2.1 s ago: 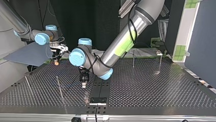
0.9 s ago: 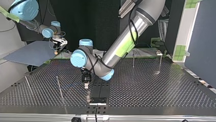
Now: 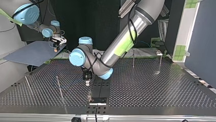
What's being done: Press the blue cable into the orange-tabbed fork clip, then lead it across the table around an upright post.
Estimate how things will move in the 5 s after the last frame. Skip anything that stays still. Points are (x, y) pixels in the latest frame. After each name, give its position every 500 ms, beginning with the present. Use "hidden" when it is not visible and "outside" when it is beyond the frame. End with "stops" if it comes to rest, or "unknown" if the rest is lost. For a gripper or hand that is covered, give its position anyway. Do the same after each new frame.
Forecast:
blue cable: (76, 84) (77, 82) (77, 80) (76, 79) (76, 78) (76, 77) (76, 77) (76, 76) stops
robot's left gripper: (88, 83) (91, 82) (87, 77) (84, 75) (82, 72) (84, 72) (80, 71) (70, 64) (63, 67) (60, 72) (61, 72)

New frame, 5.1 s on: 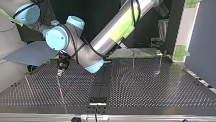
robot's left gripper: (61, 72) (66, 70) (71, 71) (72, 71) (71, 71) (71, 74) (73, 77) (74, 76) (77, 68) (84, 64) (94, 65)

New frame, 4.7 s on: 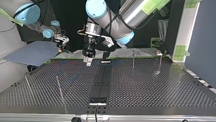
robot's left gripper: (87, 63) (97, 65) (101, 59) (106, 50) (111, 41) (116, 34) (122, 29) (125, 34) stops

